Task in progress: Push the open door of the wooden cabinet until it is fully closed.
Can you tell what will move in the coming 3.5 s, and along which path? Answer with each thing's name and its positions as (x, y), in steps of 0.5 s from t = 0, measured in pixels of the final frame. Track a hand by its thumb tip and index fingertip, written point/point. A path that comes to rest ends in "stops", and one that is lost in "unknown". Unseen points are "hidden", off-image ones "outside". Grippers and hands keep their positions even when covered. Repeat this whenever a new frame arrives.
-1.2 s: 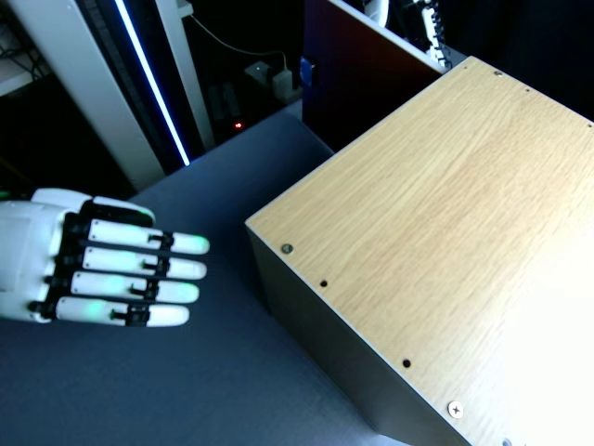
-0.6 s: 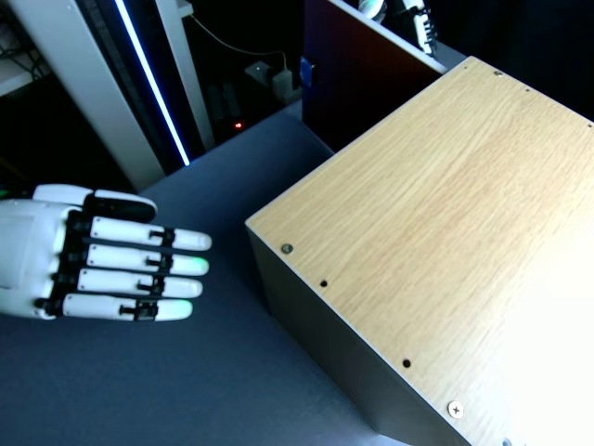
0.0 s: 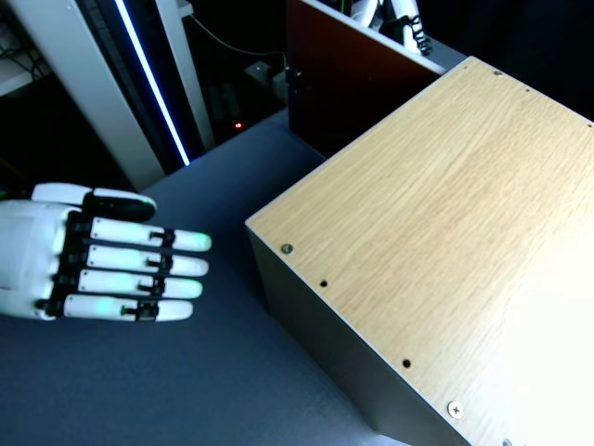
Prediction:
reddish-brown cabinet door: (359, 98) (350, 104) (340, 114) (329, 130) (326, 145) hidden hidden hidden
right white robot hand: (356, 30)/(414, 78) (350, 37)/(404, 87) (342, 47)/(394, 95) (335, 58)/(387, 105) (338, 67)/(385, 114) (343, 73)/(383, 122) (341, 71)/(379, 125) (352, 29)/(408, 106)

